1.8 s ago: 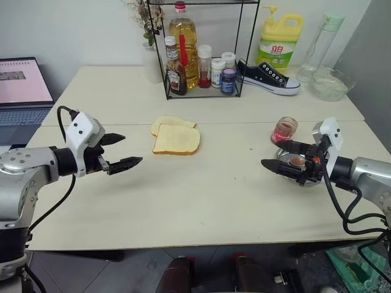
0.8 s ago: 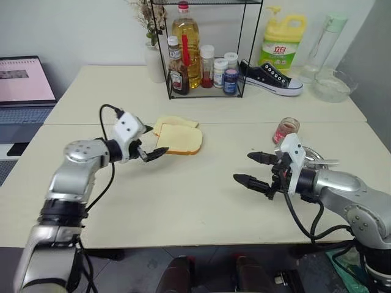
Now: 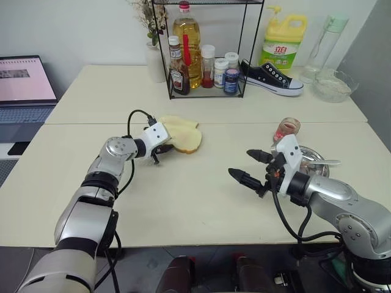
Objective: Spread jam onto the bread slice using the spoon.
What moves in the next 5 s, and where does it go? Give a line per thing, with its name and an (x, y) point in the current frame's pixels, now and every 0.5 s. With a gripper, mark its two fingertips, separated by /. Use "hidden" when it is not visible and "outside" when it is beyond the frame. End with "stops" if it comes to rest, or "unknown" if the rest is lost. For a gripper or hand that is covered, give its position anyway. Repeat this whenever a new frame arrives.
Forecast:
white bread slice: (180, 138) (200, 145) (205, 162) (210, 180) (213, 190) stops
metal spoon: (314, 162) (314, 162) (314, 162) (314, 162) (314, 162) (314, 162) (314, 162) (313, 162) (309, 159) (307, 154) (304, 126)
left gripper: (172, 140)/(175, 146) (183, 143)/(185, 147) (183, 152)/(181, 166) (182, 162)/(177, 185) (181, 162)/(178, 191) (212, 150)/(218, 178) (243, 138)/(258, 165) (240, 138)/(255, 165) (237, 137)/(252, 164) (232, 134)/(247, 160) (226, 123)/(242, 148)
right gripper: (246, 151)/(228, 169) (263, 151)/(246, 170) (267, 160)/(251, 179) (271, 169)/(257, 188) (284, 168)/(271, 186) (306, 162)/(298, 173) (327, 156)/(325, 159) (329, 148)/(326, 153) (326, 147)/(324, 150) (324, 144)/(322, 147) (317, 108)/(315, 111)

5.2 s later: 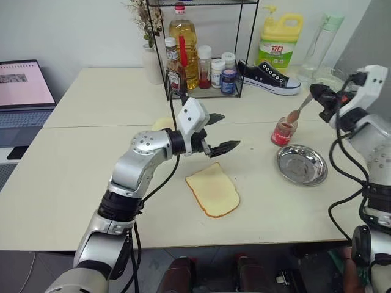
metal spoon: (302, 107) (295, 112) (288, 117) (290, 120) (296, 118) (299, 115) (289, 121) (291, 122) (295, 120) (299, 118) (303, 116)
right gripper: (313, 86)/(310, 89) (301, 93)/(299, 96) (290, 98)/(288, 101) (294, 103)/(292, 106) (310, 101)/(307, 104) (313, 97)/(310, 100) (293, 103)/(291, 106) (300, 105)/(298, 108) (309, 104)/(306, 107) (316, 103)/(313, 106) (320, 101)/(318, 104)

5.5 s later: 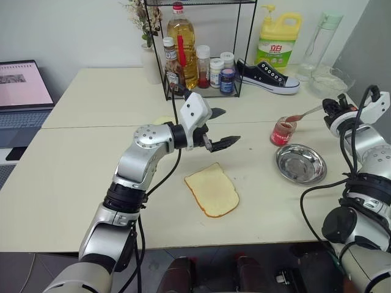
metal spoon: (307, 114) (313, 100) (257, 104) (225, 151) (220, 165) (214, 173) (212, 178) (219, 167) (217, 166) (212, 176) (216, 178)
left gripper: (226, 111)/(241, 137) (224, 114)/(236, 140) (192, 148)/(201, 178) (172, 183)/(186, 211) (172, 187)/(185, 216) (175, 189)/(188, 219) (177, 189)/(188, 219) (173, 190)/(185, 219) (173, 189)/(185, 218) (173, 187)/(186, 216) (177, 187)/(189, 215)
right gripper: (325, 100)/(323, 103) (335, 89)/(332, 92) (277, 86)/(276, 89) (235, 127)/(233, 129) (219, 146)/(217, 149) (206, 161)/(205, 165) (202, 170)/(202, 175) (216, 151)/(214, 154) (221, 144)/(219, 146) (218, 153)/(216, 155) (222, 157)/(221, 159)

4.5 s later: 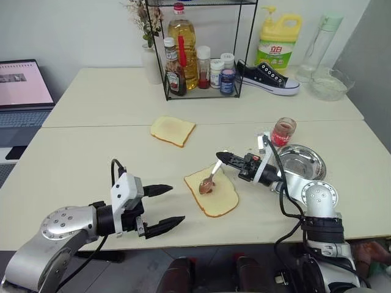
metal spoon: (212, 176) (216, 178) (229, 181) (220, 170) (221, 179) (223, 191) (226, 183) (229, 176) (231, 165) (234, 152) (294, 119)
left gripper: (173, 187)/(186, 216) (177, 187)/(189, 215) (179, 186)/(191, 214) (179, 185)/(190, 215) (178, 188)/(190, 217) (179, 188)/(190, 218) (181, 188)/(191, 218) (182, 187)/(192, 217) (183, 180)/(192, 210) (183, 169)/(192, 199) (230, 118)/(239, 148)
right gripper: (218, 153)/(216, 155) (222, 157)/(221, 159) (235, 163)/(234, 165) (229, 152)/(228, 154) (231, 162)/(230, 165) (233, 173)/(232, 175) (235, 164)/(233, 166) (236, 156)/(235, 158) (240, 145)/(238, 147) (244, 131)/(242, 133) (310, 98)/(309, 101)

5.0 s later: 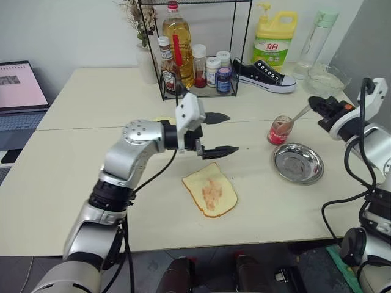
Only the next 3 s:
metal spoon: (294, 119) (295, 111) (307, 127) (319, 143) (321, 154) (313, 158) (310, 159)
left gripper: (230, 118)/(239, 148) (239, 119)/(248, 148) (245, 125)/(252, 156) (251, 132)/(257, 163) (258, 137)/(261, 169) (249, 137)/(253, 168) (223, 137)/(227, 165)
right gripper: (310, 98)/(309, 101) (310, 90)/(308, 93) (323, 108)/(321, 111) (336, 125)/(334, 128) (338, 139)/(337, 142) (336, 142)/(335, 146) (350, 136)/(351, 143)

